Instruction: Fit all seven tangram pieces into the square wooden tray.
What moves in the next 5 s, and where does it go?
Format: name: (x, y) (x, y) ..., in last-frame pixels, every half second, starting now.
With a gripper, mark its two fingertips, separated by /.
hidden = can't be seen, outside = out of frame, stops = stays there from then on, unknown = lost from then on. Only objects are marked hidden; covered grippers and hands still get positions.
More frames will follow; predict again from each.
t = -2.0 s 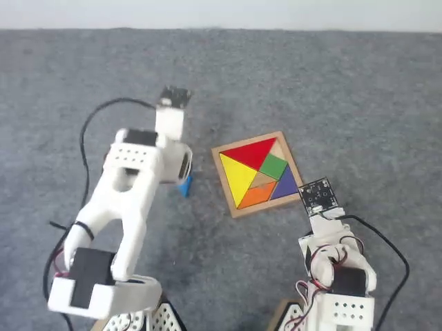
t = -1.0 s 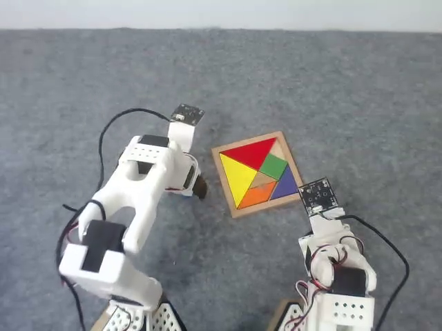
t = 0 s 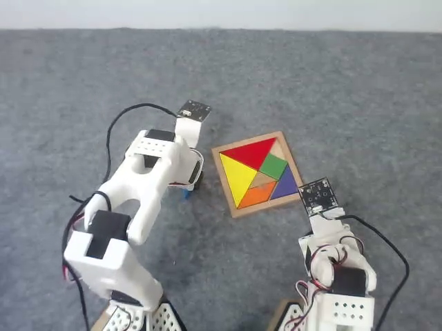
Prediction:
small blue triangle piece: (186, 188) (217, 177) (248, 167) (264, 160) (271, 154) (278, 149) (281, 147) (281, 147) (281, 147) (281, 147) hidden
left gripper: (179, 183)/(195, 188) (210, 173)/(226, 177) (242, 162)/(257, 166) (258, 155)/(273, 159) (264, 151)/(280, 153) (270, 146)/(286, 148) (269, 141)/(284, 143) (263, 135)/(277, 138) (254, 135)/(266, 140) (241, 144)/(251, 150) (244, 149)/(252, 155)

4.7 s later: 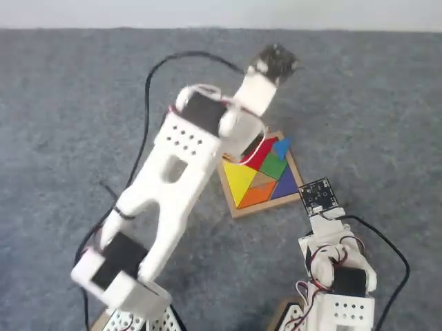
small blue triangle piece: (281, 147) hidden hidden hidden hidden hidden (295, 138) stops
left gripper: (235, 148)/(245, 154) (250, 150)/(257, 156) (264, 152)/(269, 158) (272, 152)/(276, 158) (275, 150)/(279, 156) (265, 147)/(270, 153) (256, 145)/(261, 150) (232, 131)/(238, 134) (157, 127)/(165, 128) (120, 194)/(128, 193) (122, 197)/(129, 197)

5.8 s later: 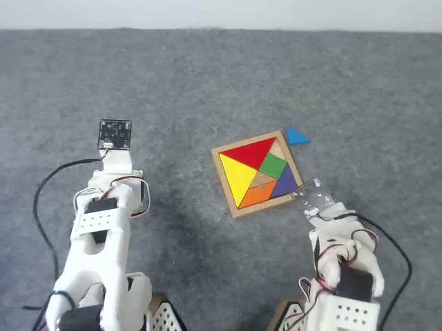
small blue triangle piece: (296, 137) (296, 137) (296, 137) hidden hidden hidden hidden (293, 141) (294, 144) (295, 147) (295, 149)
right gripper: (327, 250)/(334, 247) (317, 206)/(326, 198) (306, 162)/(319, 150) (299, 147)/(313, 132) (295, 150)/(308, 134) (293, 150)/(306, 134) (292, 150)/(305, 135) (300, 144)/(313, 133) (292, 144)/(307, 135) (287, 145)/(303, 137) (288, 146)/(302, 139)

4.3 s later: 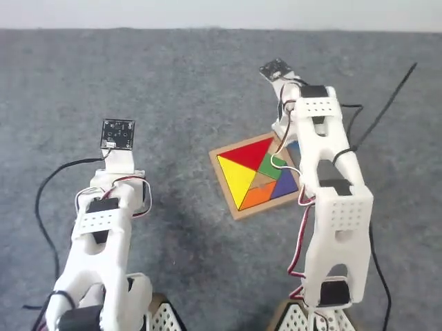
small blue triangle piece: (295, 146) (295, 148) (296, 150) (289, 154) (258, 164) (258, 164) (258, 164) hidden hidden hidden hidden
right gripper: (287, 144)/(303, 136) (288, 146)/(302, 138) (288, 147)/(301, 140) (281, 149)/(293, 143) (248, 161)/(262, 154) (249, 148)/(265, 141) (251, 142)/(265, 134) (250, 172)/(261, 164) (251, 187)/(259, 180) (249, 181)/(256, 175) (241, 174)/(248, 168)

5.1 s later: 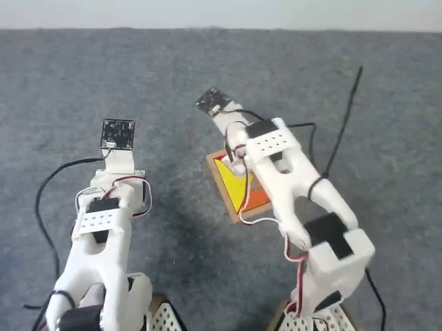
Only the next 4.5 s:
left gripper: (126, 201)/(133, 202) (126, 201)/(133, 202) (126, 201)/(133, 202) (126, 201)/(133, 202) (126, 202)/(133, 202) (125, 203)/(133, 204) (125, 205)/(133, 206) (128, 217)/(135, 218) (132, 236)/(140, 237) (133, 239)/(141, 241)
right gripper: (240, 173)/(247, 167) (242, 168)/(249, 162) (252, 163)/(259, 157) (256, 168)/(263, 162) (262, 177)/(269, 171) (280, 198)/(287, 193) (298, 218)/(304, 215) (310, 232)/(317, 229) (319, 241)/(326, 239) (343, 254)/(351, 254)

